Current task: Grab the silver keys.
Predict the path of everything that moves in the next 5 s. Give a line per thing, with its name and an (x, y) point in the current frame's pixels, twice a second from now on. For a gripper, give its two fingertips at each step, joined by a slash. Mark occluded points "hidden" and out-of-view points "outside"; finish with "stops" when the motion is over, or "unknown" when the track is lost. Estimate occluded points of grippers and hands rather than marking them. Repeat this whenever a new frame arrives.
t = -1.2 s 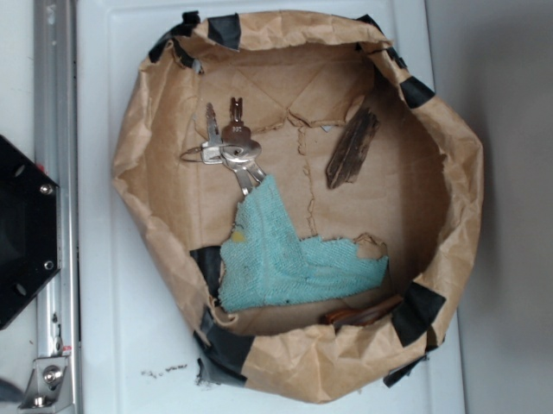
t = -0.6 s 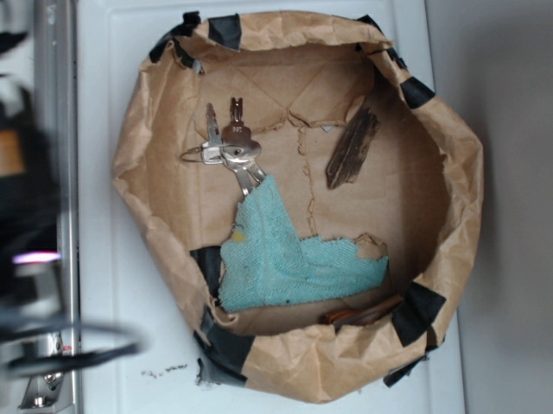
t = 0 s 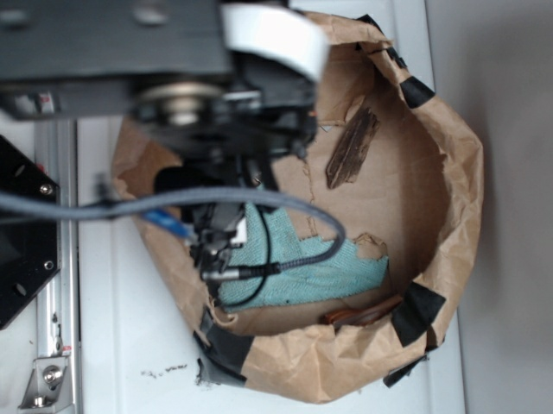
robot's right gripper: (212, 115)/(221, 220) (229, 111)/(230, 208) (244, 122)/(245, 214) (255, 138)/(246, 220) (224, 97)/(209, 178) (189, 115)/(169, 190) (187, 125)/(171, 197) (212, 135)/(205, 209) (198, 147)/(185, 220) (204, 180)/(192, 252) (227, 188)/(224, 262)

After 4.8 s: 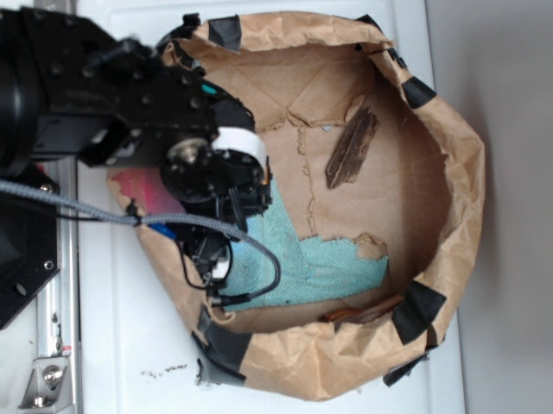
silver keys: hidden hidden hidden (239, 150) (253, 146) (272, 146) (296, 155) (298, 156) (305, 158) (298, 152) (289, 139)
teal cloth: (289, 259) (289, 259) (290, 259) (291, 259) (294, 259) (298, 261) stops
robot's right gripper: (222, 188)/(217, 261) (231, 174)/(228, 247) (258, 141)/(258, 212) (238, 126)/(234, 197) (236, 124)/(235, 195) (259, 128)/(263, 197) (265, 152)/(270, 191) (270, 162)/(273, 186) (269, 165)/(272, 184) (247, 154)/(251, 176) (249, 152)/(254, 177)

